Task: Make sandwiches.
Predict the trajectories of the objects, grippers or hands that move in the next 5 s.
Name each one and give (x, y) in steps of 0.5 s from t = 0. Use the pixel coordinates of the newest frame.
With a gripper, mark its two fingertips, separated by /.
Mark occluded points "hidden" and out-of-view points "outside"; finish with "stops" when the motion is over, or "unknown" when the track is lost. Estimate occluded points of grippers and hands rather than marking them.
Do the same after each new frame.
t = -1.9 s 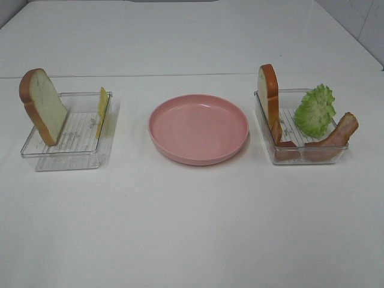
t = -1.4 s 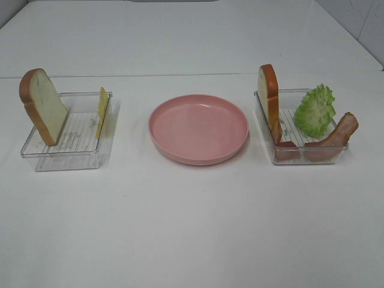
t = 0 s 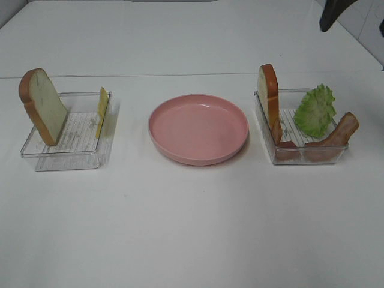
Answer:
white bread slice: (268, 97) (268, 97) (268, 97) (271, 98) (274, 97) (266, 62) (227, 58) (192, 100) (190, 113) (191, 118) (196, 118)
right gripper: (323, 31)/(383, 36) (284, 64)/(335, 68) (244, 98)/(287, 100) (259, 101)/(283, 94) (266, 97)/(285, 88) (260, 56)/(282, 48) (223, 49)/(247, 46) (189, 92)/(212, 94) (188, 106)/(211, 108) (187, 109)/(214, 115) (182, 103)/(220, 119)

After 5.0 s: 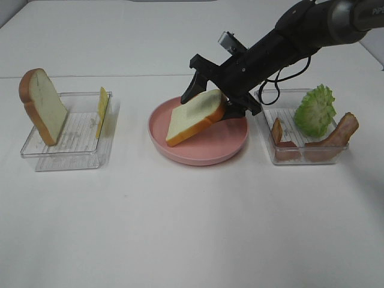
white bread slice: (196, 118) (201, 127) stops
green lettuce leaf: (314, 112) (314, 112) (314, 112) (314, 112) (314, 112) (314, 113) (314, 112) (313, 102) (307, 57) (224, 82) (180, 101)
right gripper: (182, 103)/(220, 119) (208, 87)/(243, 97) (276, 74)/(317, 67) (314, 80)/(355, 81) (306, 100)/(341, 102) (314, 105)/(331, 101) (317, 105)/(328, 102) (319, 94)/(324, 93) (309, 49)/(313, 49) (228, 73)/(231, 74) (182, 92)/(186, 94)

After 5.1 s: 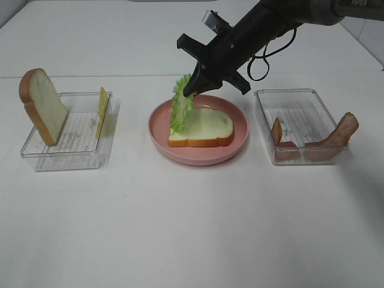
green lettuce leaf: (182, 103) (193, 114) (202, 121) stops
bacon strip: (334, 140) (334, 140) (334, 140) (334, 140) (334, 140) (334, 140) (334, 140) (333, 140) (329, 132) (300, 65) (267, 59)
right gripper: (185, 95)/(188, 96) (200, 105)/(206, 106) (197, 98)/(237, 106) (230, 83)/(275, 83) (292, 76)/(341, 81) (313, 106)/(362, 113) (325, 126)/(360, 128) (336, 132)/(353, 131) (342, 124)/(346, 125) (312, 48)/(316, 51) (280, 41)/(283, 44)

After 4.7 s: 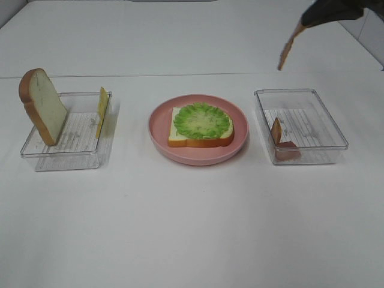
bacon strip: (290, 43) (255, 66) (220, 89) (188, 111) (196, 115) (203, 119) stops
right gripper: (302, 23)/(305, 26) (269, 51)/(272, 53) (236, 78)/(239, 80) (205, 104)/(210, 105) (211, 94)/(235, 94) (217, 84)/(260, 84) (239, 101)/(287, 97) (257, 129)/(307, 125) (253, 134)/(300, 134) (260, 134)/(292, 134) (266, 136)/(288, 135)

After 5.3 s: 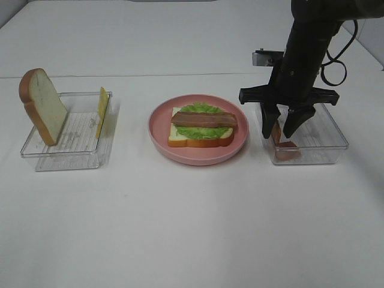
bacon strip: (283, 143) (284, 143) (234, 111) (181, 76) (165, 92) (169, 113) (193, 115) (201, 117) (195, 121) (188, 124) (187, 125)
right gripper: (266, 138)/(287, 137) (274, 138)/(279, 136) (229, 99)/(233, 100) (181, 58)/(184, 61) (167, 76)/(170, 78) (175, 101)/(179, 103) (208, 109)/(212, 110) (224, 108)/(233, 108) (230, 94)/(254, 94) (236, 80)/(275, 79) (312, 60)/(359, 63)

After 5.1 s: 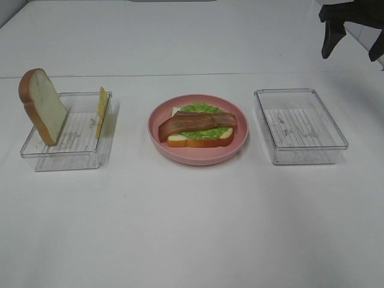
left gripper: outside outside outside outside outside outside outside (4, 24)/(18, 23) (51, 67)/(109, 67) (67, 100)/(120, 101) (79, 100)/(130, 100)

